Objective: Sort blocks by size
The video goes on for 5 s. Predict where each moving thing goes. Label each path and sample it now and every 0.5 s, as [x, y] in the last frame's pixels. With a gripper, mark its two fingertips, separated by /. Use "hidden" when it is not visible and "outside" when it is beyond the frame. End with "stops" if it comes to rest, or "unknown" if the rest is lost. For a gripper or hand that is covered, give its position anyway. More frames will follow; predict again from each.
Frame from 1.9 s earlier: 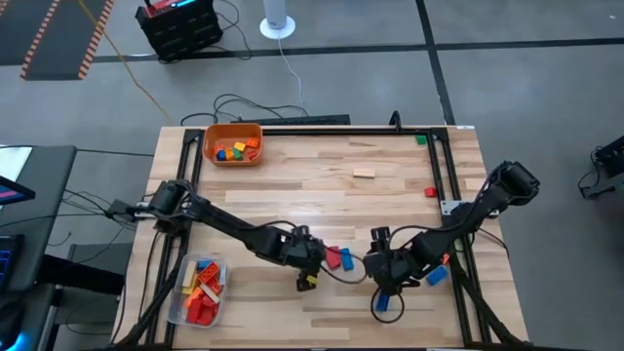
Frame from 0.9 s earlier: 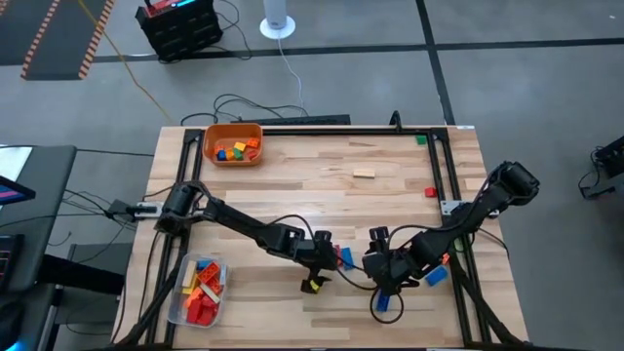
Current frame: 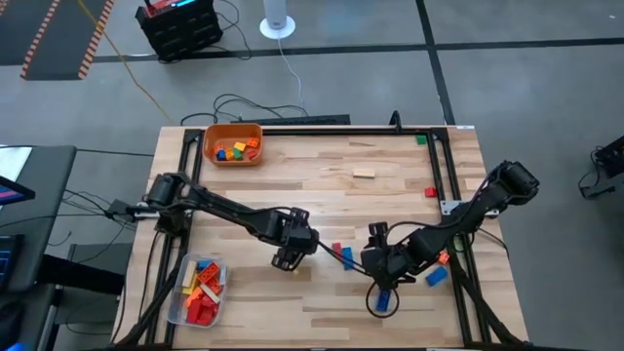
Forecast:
robot's left gripper: [303, 230]/[296, 248] [298, 229]/[293, 244] [281, 243]/[279, 251] [230, 287]/[231, 296] [212, 278]/[214, 287] [207, 277]/[209, 286] [191, 266]/[197, 284] [199, 261]/[204, 279] [265, 248]/[266, 266] [297, 204]/[299, 222] [317, 189]/[319, 207]
robot's right gripper: [368, 265]/[366, 250] [368, 265]/[365, 250] [366, 264]/[364, 249] [361, 264]/[359, 248] [368, 262]/[366, 247] [368, 261]/[366, 246] [370, 260]/[368, 244] [374, 257]/[372, 242] [383, 241]/[384, 225] [386, 223]/[388, 207] [371, 207]/[374, 191]

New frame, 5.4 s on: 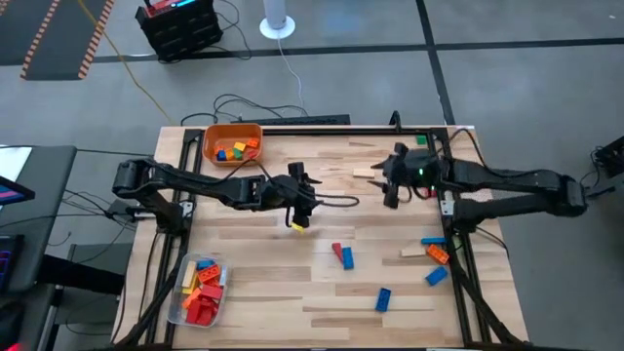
small green block: [421, 139] hidden hidden hidden hidden hidden hidden hidden hidden [415, 141] [404, 152]
robot's left gripper: [323, 183]/[324, 200] [323, 165]/[326, 181] [316, 149]/[322, 164] [313, 147]/[320, 162] [309, 145]/[316, 160] [301, 150]/[307, 166] [293, 160]/[299, 177] [291, 165]/[297, 182] stops
robot's right gripper: [368, 181]/[371, 166] [381, 144]/[388, 133] [380, 140]/[388, 131] [403, 142]/[414, 136] [408, 145]/[418, 139] [409, 144]/[420, 138] [418, 145]/[425, 140] [418, 144]/[424, 139] [409, 152]/[413, 147] [400, 140]/[405, 134] [409, 146]/[418, 135]

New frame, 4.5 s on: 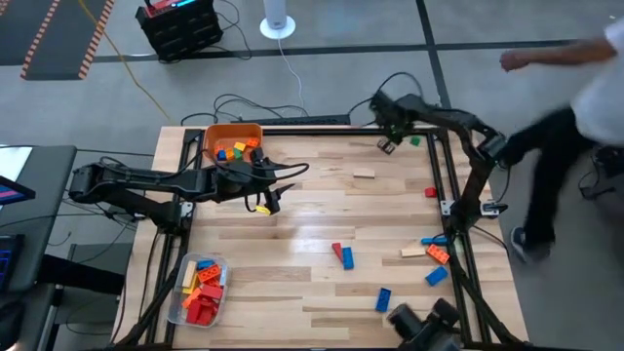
small green block: [415, 140] [405, 151] [395, 162] [384, 173] hidden hidden hidden hidden [376, 173] [375, 170] [380, 168]
robot's right gripper: [398, 140]/[403, 134] [409, 146]/[418, 135] [404, 158]/[413, 148] [377, 182]/[380, 168] [379, 170]/[389, 160] [378, 173]/[389, 165] [378, 174]/[388, 165] [380, 173]/[386, 168] [379, 171]/[380, 170] [373, 177]/[380, 167] [370, 174]/[382, 166]

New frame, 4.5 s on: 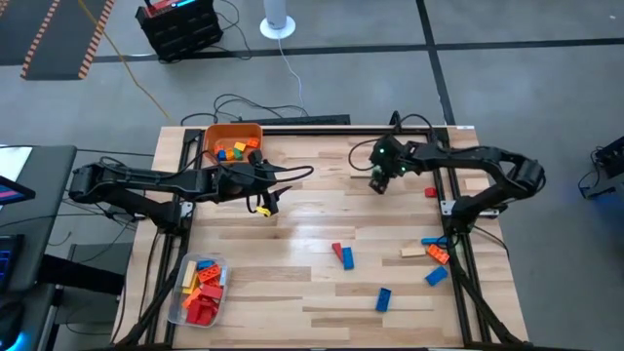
small green block: [375, 170] [380, 168] [384, 166] [389, 164] [390, 162] [391, 161] hidden hidden hidden hidden [397, 158]
plain wooden block: [361, 174] [365, 173] [370, 172] [374, 172] [379, 172] [383, 172] hidden hidden hidden hidden [343, 208]
robot's left gripper: [287, 169]/[292, 185] [287, 170]/[291, 186] [286, 170]/[291, 186] [286, 171]/[291, 187] [286, 171]/[291, 187] [286, 171]/[290, 187] [285, 171]/[290, 187] [286, 171]/[290, 187] [286, 171]/[290, 187] [318, 195]/[316, 211] [343, 198]/[339, 212]
robot's right gripper: [373, 177]/[380, 167] [370, 174]/[382, 166] [376, 174]/[388, 167] [384, 172]/[396, 165] [390, 174]/[402, 167] [387, 172]/[400, 165] [385, 174]/[398, 166] [383, 179]/[392, 172] [381, 181]/[385, 176] [350, 204]/[350, 198] [348, 215]/[348, 208]

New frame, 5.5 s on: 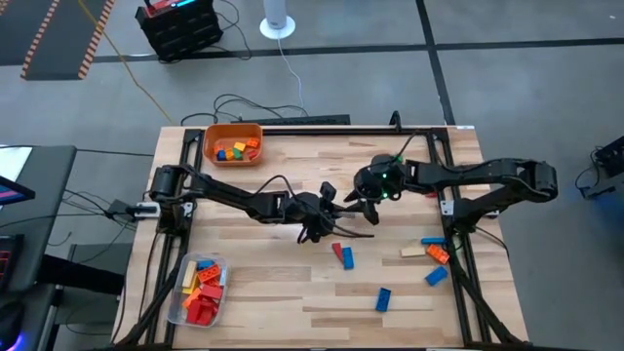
plain wooden block: [340, 207] hidden hidden hidden hidden [219, 276] stops
robot's left gripper: [346, 211]/[345, 214] [282, 249]/[281, 252] [215, 276]/[216, 280] [188, 277]/[194, 286] [224, 238]/[229, 248] [292, 206]/[294, 219] [328, 235]/[323, 247] [344, 244]/[337, 254] [342, 246]/[334, 256] stops
robot's right gripper: [344, 210]/[344, 201] [354, 204]/[355, 192] [353, 190]/[355, 179] [354, 188]/[356, 177] [353, 206]/[354, 194] [354, 234]/[354, 221] [371, 240]/[374, 228] [384, 246]/[387, 234] stops

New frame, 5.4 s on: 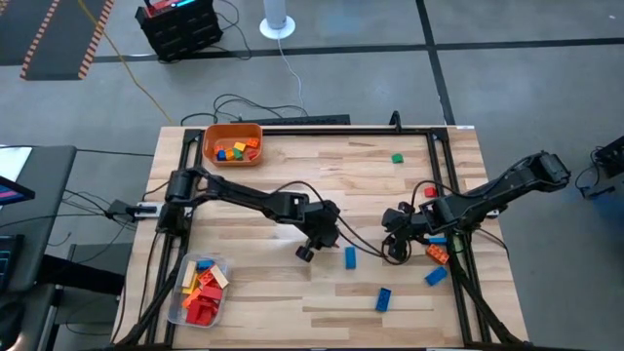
red wedge block: [332, 243] hidden hidden hidden hidden [191, 290] stops
small red block: [430, 192] hidden hidden hidden hidden [430, 192] [430, 192] [422, 187] [358, 174] [300, 156] [253, 142]
robot's left gripper: [334, 243]/[331, 247] [284, 249]/[283, 253] [203, 280]/[205, 286] [192, 268]/[197, 280] [267, 199]/[268, 210] [285, 204]/[283, 215] [274, 201]/[274, 213] [270, 198]/[271, 209] [268, 194]/[270, 205] [241, 173]/[248, 182] [235, 172]/[243, 181]
robot's right gripper: [383, 244]/[386, 232] [377, 231]/[382, 219] [365, 215]/[369, 203] [369, 222]/[371, 209] [409, 203]/[417, 192] [427, 201]/[429, 188] [436, 198]/[436, 186] [427, 194]/[428, 186] [354, 184]/[356, 177] [282, 180]/[283, 172] [248, 163]/[251, 156]

